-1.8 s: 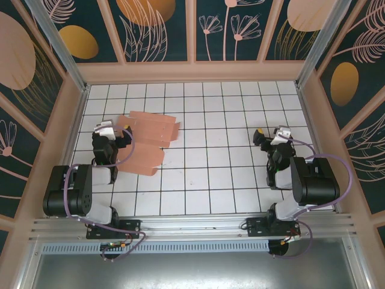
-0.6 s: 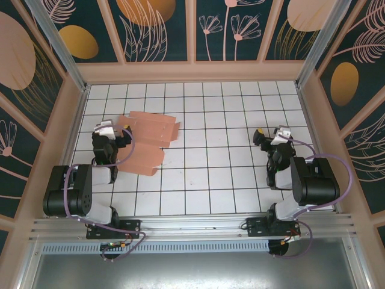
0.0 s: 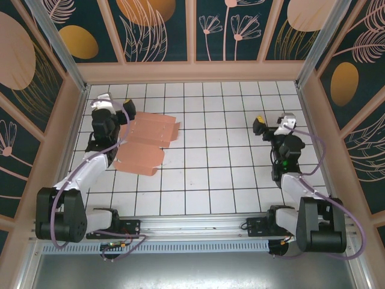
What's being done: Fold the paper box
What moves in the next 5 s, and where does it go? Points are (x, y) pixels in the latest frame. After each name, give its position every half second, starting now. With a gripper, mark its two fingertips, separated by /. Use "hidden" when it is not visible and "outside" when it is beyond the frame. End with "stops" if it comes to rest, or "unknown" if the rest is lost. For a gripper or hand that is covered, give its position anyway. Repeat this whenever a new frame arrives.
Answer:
pink paper box: (145, 141) (145, 141) (145, 141) (145, 141) (147, 142) (158, 143) (168, 144) (176, 145) (177, 144) stops
robot's left gripper: (105, 106)/(126, 101) (132, 122)/(148, 111) (136, 132)/(150, 119) (119, 132)/(132, 118) (120, 139)/(134, 126) (123, 137)/(137, 125) (137, 128)/(151, 117) (157, 140)/(168, 132) (158, 150)/(167, 141) (158, 148)/(168, 140) (154, 148)/(167, 138)
robot's right gripper: (260, 116)/(282, 116) (263, 115)/(281, 123) (234, 121)/(251, 127) (182, 120)/(196, 124) (176, 120)/(180, 122) (192, 127)/(193, 127) (211, 135)/(217, 141) (216, 118)/(229, 123) (199, 114)/(215, 116) (189, 121)/(200, 121) (197, 124)/(197, 124)

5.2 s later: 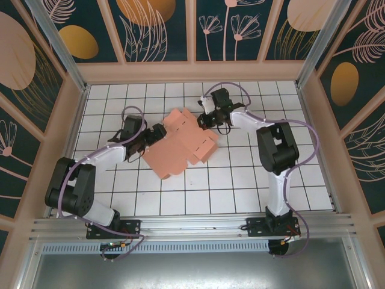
robot's left gripper: (148, 142)/(163, 132) (155, 103)/(170, 92) (164, 100)/(178, 91) (176, 105)/(189, 99) (176, 116)/(188, 111) (179, 123)/(187, 117) (183, 120)/(186, 118) (184, 120)/(186, 118) (182, 120)/(187, 117) (161, 117)/(179, 110) (142, 109)/(159, 109)
robot's right gripper: (199, 123)/(199, 123) (199, 125)/(199, 125) (193, 126)/(194, 126) (192, 127)/(192, 127) (193, 127)/(193, 127) (192, 126)/(192, 126) (193, 126)/(193, 126) (192, 126)/(193, 126) (192, 126)/(192, 126) (189, 121)/(189, 121) (194, 123)/(194, 122)

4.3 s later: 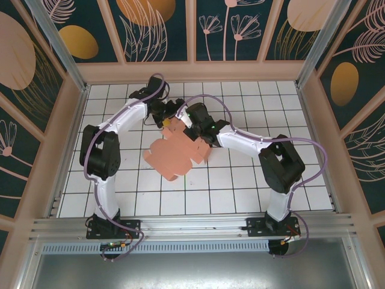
robot's left gripper: (170, 122)/(186, 112) (142, 107)/(160, 103) (149, 119)/(162, 119) (159, 129)/(168, 127) (162, 134)/(170, 132) (167, 133)/(171, 132) stops
robot's right gripper: (190, 124)/(190, 124) (195, 121)/(195, 121) (195, 125)/(195, 124) (197, 123)/(197, 123) (197, 123)/(197, 123) (196, 123)/(196, 123) (196, 123)/(196, 123) (196, 125)/(201, 121) (196, 126)/(202, 121) (204, 127)/(210, 122) (207, 119)/(214, 114)

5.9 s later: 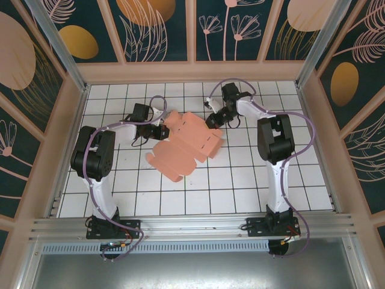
robot's left gripper: (169, 134)/(169, 134) (166, 133)/(172, 134) (153, 112)/(168, 111) (146, 106)/(160, 102) (152, 108)/(163, 106) (163, 116)/(173, 115) (164, 124)/(174, 124) (166, 127)/(175, 128) (166, 128)/(176, 128) (167, 129)/(176, 130) (169, 130)/(177, 132)

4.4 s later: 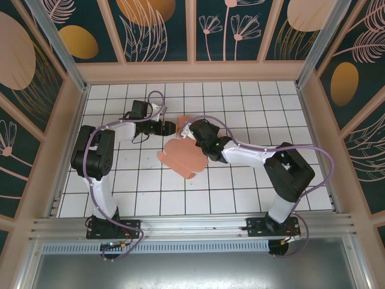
robot's left gripper: (167, 128)/(176, 129) (168, 130)/(176, 132) (172, 129)/(179, 131) (174, 130)/(181, 133) (169, 127)/(179, 132) (165, 115)/(172, 118) (180, 123)/(185, 126) (179, 131)/(184, 135) stops

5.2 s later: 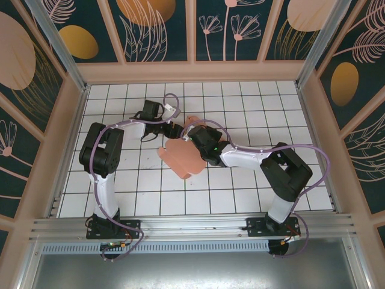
pink paper box: (191, 145) (190, 146) (190, 145) (190, 145) (191, 144) (194, 144) (198, 142) (202, 140) (203, 138) (202, 138) (199, 139)
robot's left gripper: (179, 128)/(185, 132) (179, 128)/(185, 131) (179, 128)/(186, 132) (179, 122)/(186, 126) (171, 111)/(178, 113) (180, 119)/(187, 122) (178, 120)/(186, 124) (171, 120)/(179, 123) (172, 120)/(180, 123) (179, 121)/(186, 125) (173, 117)/(182, 122)
robot's right gripper: (211, 131)/(211, 131) (210, 131)/(210, 130) (210, 129)/(210, 128) (211, 129)/(211, 129) (211, 129)/(211, 129) (211, 127)/(211, 127) (215, 123)/(215, 123) (216, 123)/(216, 123) (217, 125)/(217, 125) (217, 123)/(217, 123) (213, 126)/(213, 125)

